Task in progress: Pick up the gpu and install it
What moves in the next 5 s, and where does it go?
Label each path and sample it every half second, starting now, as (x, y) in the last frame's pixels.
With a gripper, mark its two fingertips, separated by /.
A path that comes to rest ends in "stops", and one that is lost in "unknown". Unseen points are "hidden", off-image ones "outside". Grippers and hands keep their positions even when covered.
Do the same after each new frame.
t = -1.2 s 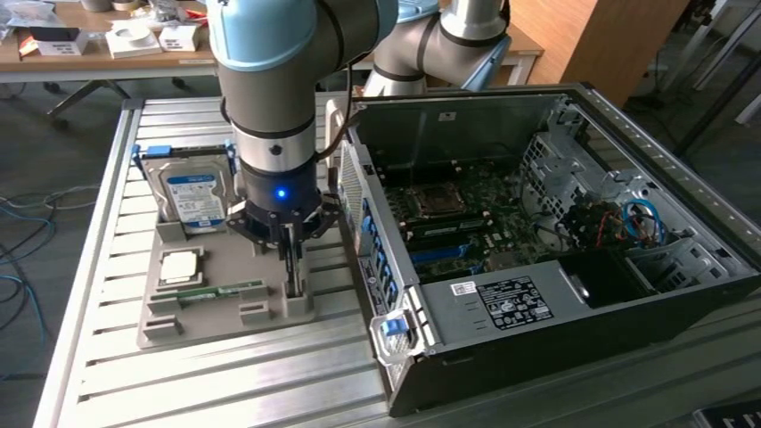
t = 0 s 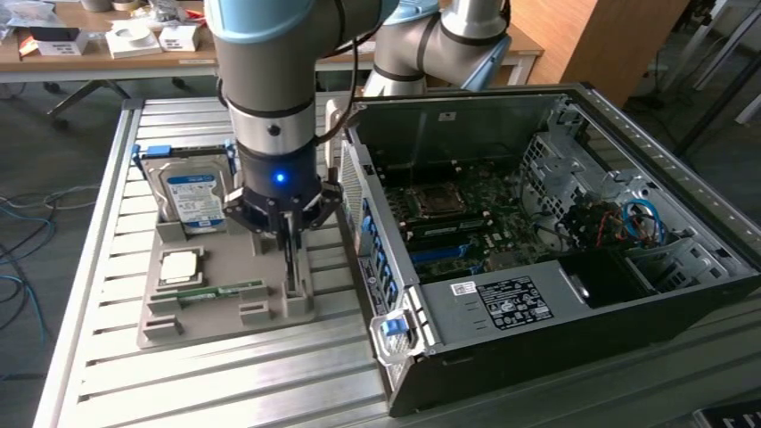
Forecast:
graphics card with black fan: (289, 243) (287, 234) (286, 223) (285, 210) (284, 193) (282, 170) (279, 140) (278, 126) (278, 117) (279, 109) (288, 109)
gripper: (299, 247)/(286, 248) (298, 238)/(285, 240) (297, 229)/(284, 231) (296, 217)/(282, 219) (295, 204)/(280, 205) (293, 184)/(278, 186) (289, 146)/(272, 147) (287, 132)/(270, 134) (287, 121)/(269, 122) stops

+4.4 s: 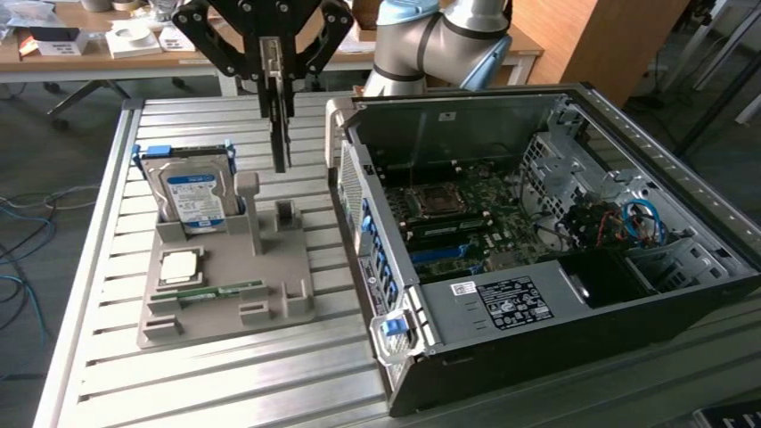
graphics card with black fan: (277, 109) (286, 109) (295, 108) (305, 108) (314, 107) (324, 106) (334, 106) (342, 105) (352, 105) (362, 105) (374, 104)
gripper: (286, 116)/(268, 117) (287, 116)/(269, 117) (295, 115)/(278, 116) (308, 114)/(291, 115) (320, 113)/(303, 114) (330, 112)/(313, 113) (338, 111)/(322, 112) (347, 111)/(330, 111) (355, 110)/(339, 111) (365, 109)/(349, 110) (377, 108)/(361, 109)

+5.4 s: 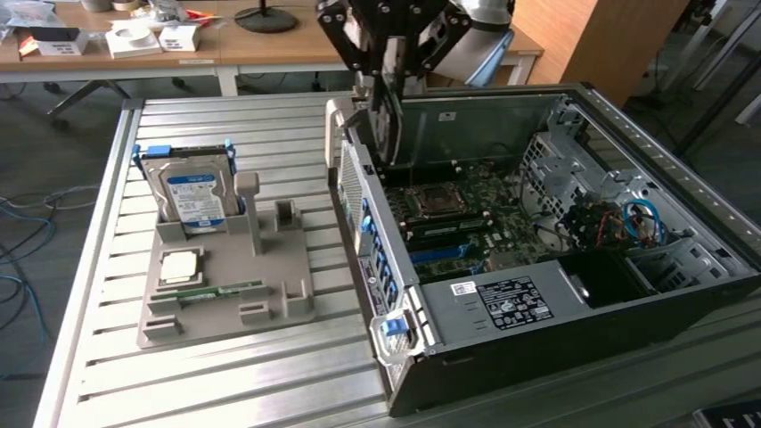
graphics card with black fan: (384, 103) (404, 102) (426, 101) (444, 99) (459, 97) (473, 96) (486, 95) (498, 94) (507, 93) (515, 93) (522, 92)
gripper: (390, 107)/(374, 108) (412, 105)/(396, 106) (432, 104)/(417, 104) (450, 102)/(435, 102) (465, 101)/(451, 101) (480, 99)/(466, 100) (495, 98)/(481, 98) (510, 97)/(496, 97) (520, 96)/(507, 96) (528, 95)/(515, 96) (535, 94)/(522, 95)

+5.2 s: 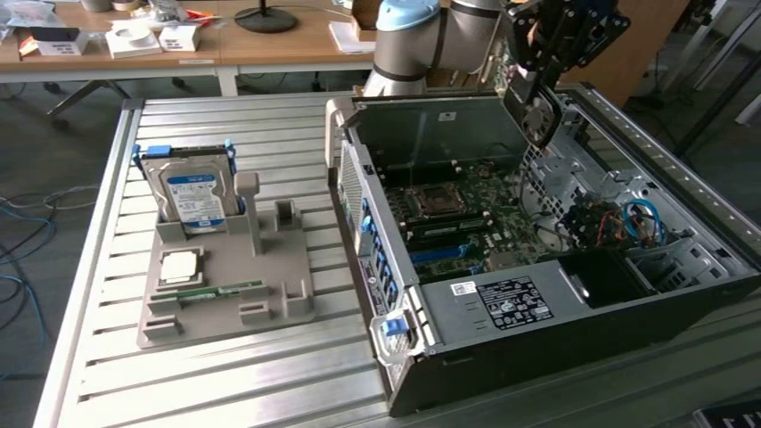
graphics card with black fan: (524, 92) (526, 91) (529, 90) (533, 89) (531, 94) (530, 98) (530, 100) (532, 100) stops
gripper: (538, 94)/(526, 95) (541, 94)/(529, 94) (544, 94)/(532, 94) (548, 93)/(536, 94) (547, 96)/(535, 97) (545, 102)/(533, 103) (544, 104)/(532, 105) (548, 103)/(536, 104) stops

